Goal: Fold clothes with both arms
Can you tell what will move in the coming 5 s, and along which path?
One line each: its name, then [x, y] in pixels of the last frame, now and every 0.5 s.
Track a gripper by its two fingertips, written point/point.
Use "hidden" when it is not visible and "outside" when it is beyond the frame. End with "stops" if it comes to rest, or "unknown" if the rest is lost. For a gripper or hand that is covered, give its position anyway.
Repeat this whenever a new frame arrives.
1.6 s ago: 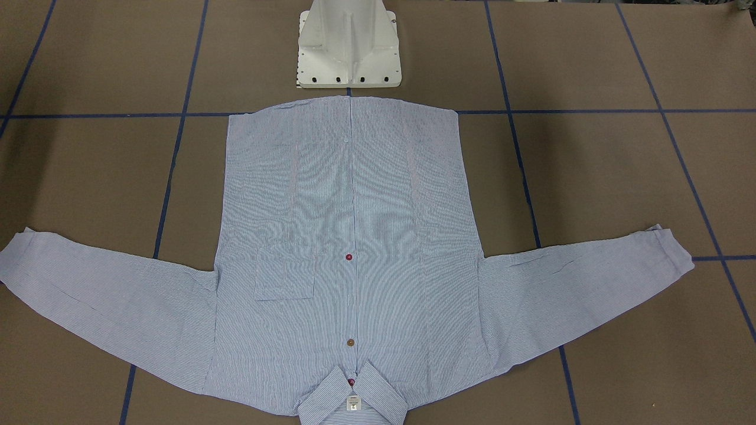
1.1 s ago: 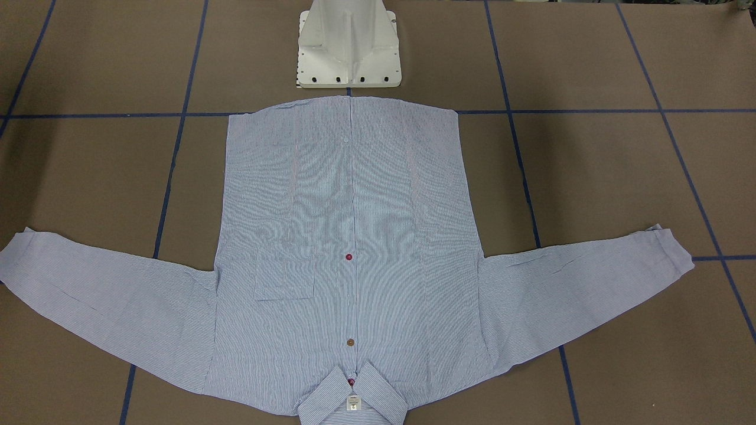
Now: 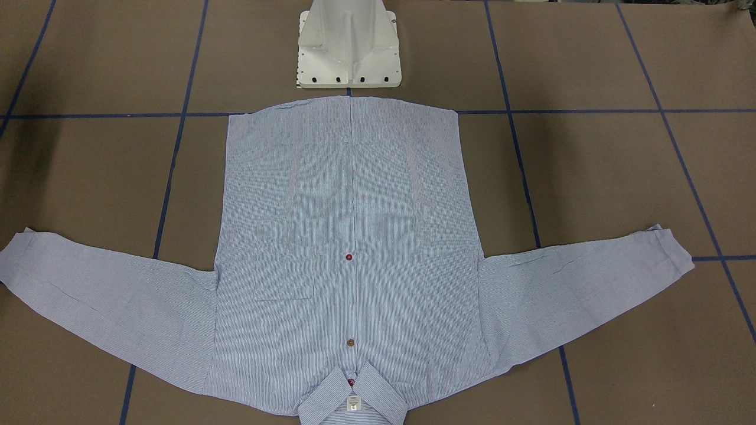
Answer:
robot's right gripper: outside outside [4, 211]/outside [11, 229]/outside [29, 235]/[2, 224] [30, 236]/[4, 224] [33, 240]/[8, 228] [35, 244]/[11, 232] [36, 244]/[15, 233] [33, 242]/[26, 238] [32, 241]/[31, 240]

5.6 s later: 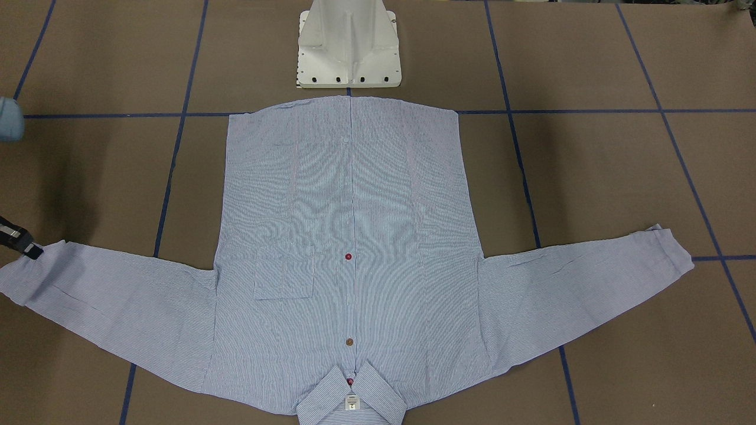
light blue striped shirt: [347, 267] [361, 266] [374, 266] [377, 265] stops
robot's left gripper: outside outside outside outside outside outside outside outside outside/[728, 207] [736, 218]/[708, 219] [711, 222]/[692, 227]
robot's right gripper: [38, 256]/[37, 256] [95, 282]/[94, 281] [221, 282]/[219, 281] [337, 270]/[336, 270] [382, 266]/[381, 266] [391, 267]/[389, 267] [397, 268]/[376, 267] [377, 278]/[331, 274] [281, 290]/[239, 279] [209, 298]/[171, 283] [191, 298]/[154, 282]

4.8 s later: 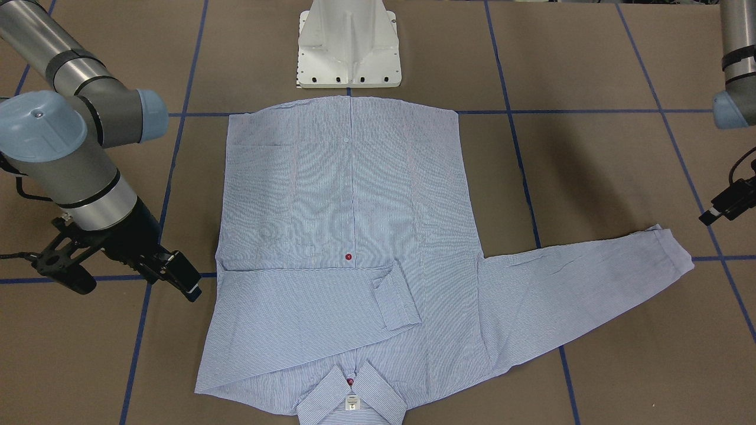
light blue striped shirt: [383, 263] [383, 263] [383, 263] [383, 263] [383, 263] [383, 263] [380, 263] [378, 263] [372, 263] [360, 262] [353, 261]
robot's left gripper: [724, 219]/[702, 223] [688, 224]/[672, 231] [674, 230]/[659, 236] [669, 230]/[656, 236] [666, 230]/[657, 235] [665, 230]/[658, 234] [660, 231]/[660, 231] [627, 226]/[627, 226] [572, 272]/[571, 273] [423, 268]/[423, 268] [339, 260]/[339, 260]
robot's right gripper: [196, 297]/[158, 282] [188, 299]/[151, 282] [186, 299]/[149, 282] [186, 299]/[149, 283] [185, 299]/[148, 283] [185, 299]/[148, 283] [184, 300]/[147, 283] [170, 304]/[134, 285] [126, 312]/[93, 291] [84, 304]/[52, 283] [76, 299]/[44, 278]

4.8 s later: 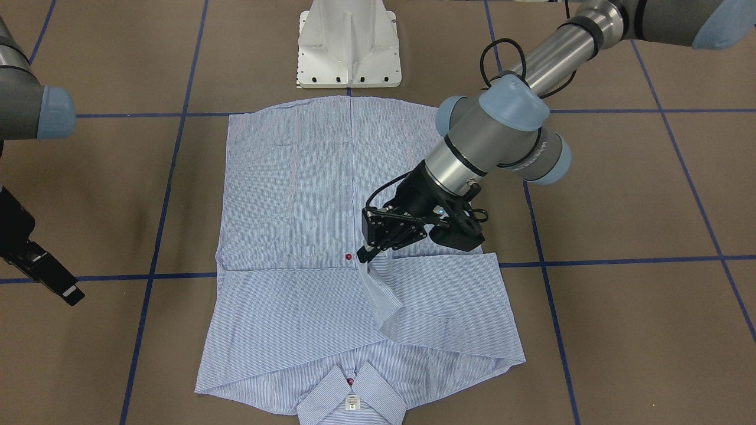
robot's left gripper: [362, 260]/[362, 260] [313, 254]/[312, 254] [295, 245]/[294, 245] [279, 240]/[278, 240] [287, 233]/[251, 225] [355, 197]/[313, 184] [462, 181]/[423, 165] [490, 176]/[453, 162] [497, 178]/[459, 166] stops
robot's right gripper: [77, 301]/[45, 280] [75, 298]/[44, 277] [73, 297]/[42, 277] [70, 294]/[39, 274] [75, 281]/[45, 261] [141, 226]/[110, 212] [195, 154]/[169, 141] [239, 119]/[217, 108] [240, 119]/[220, 108] [242, 123]/[223, 113] [242, 124]/[225, 114]

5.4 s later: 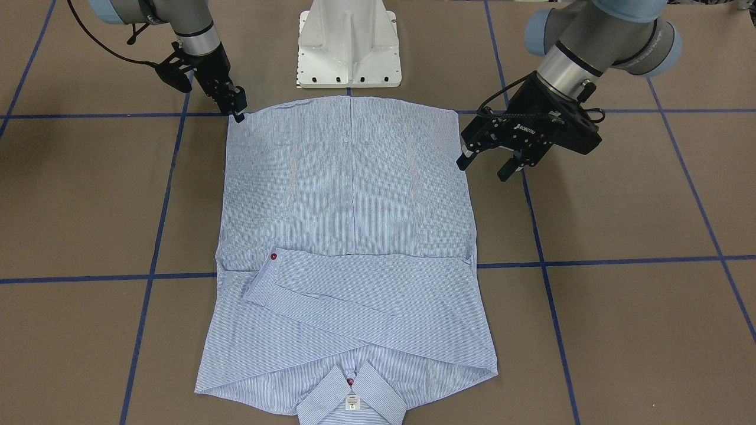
robot's left gripper: [498, 179]/[460, 168] [498, 179]/[461, 167] [498, 178]/[461, 167] [499, 178]/[461, 167] [496, 177]/[460, 168] [470, 149]/[439, 146] [460, 118]/[434, 120] [468, 110]/[445, 114] [467, 110]/[445, 115] [463, 114]/[443, 119] [459, 116]/[443, 120]
robot's right gripper: [241, 123]/[227, 115] [240, 122]/[228, 116] [241, 122]/[227, 115] [239, 122]/[230, 117] [237, 116]/[237, 116] [240, 111]/[240, 111] stops

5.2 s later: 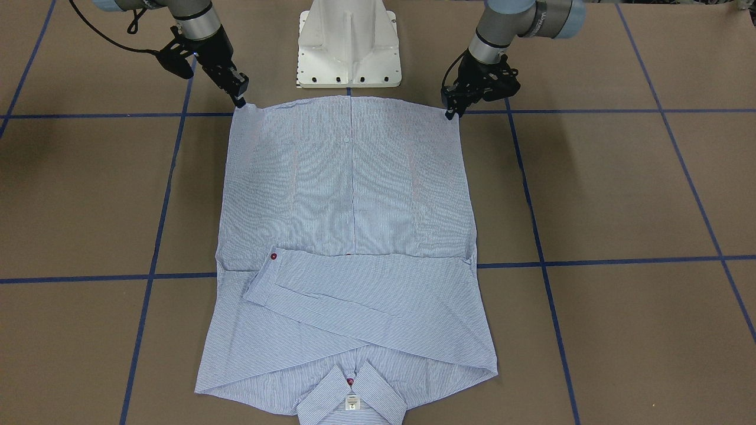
light blue striped shirt: [348, 259] [348, 254] [348, 251] [348, 258] [348, 265] [347, 272] [349, 287] [351, 300] [350, 304] stops
robot's left gripper: [457, 117]/[445, 120] [448, 113]/[448, 113] [447, 89]/[446, 89] [449, 70]/[449, 70] [467, 111]/[467, 111] [493, 177]/[493, 177] [514, 204]/[513, 205] [512, 251]/[512, 251] [505, 299]/[504, 299] [501, 346]/[501, 346] [512, 362]/[511, 363]
robot's right gripper: [242, 108]/[242, 108] [243, 106]/[243, 106] [247, 93]/[246, 92] [239, 86]/[239, 86] [231, 107]/[230, 107] [199, 135]/[199, 135] [192, 171]/[192, 171] [187, 222]/[187, 222] [179, 272]/[179, 272] [189, 317]/[189, 316] [199, 340]/[198, 339]

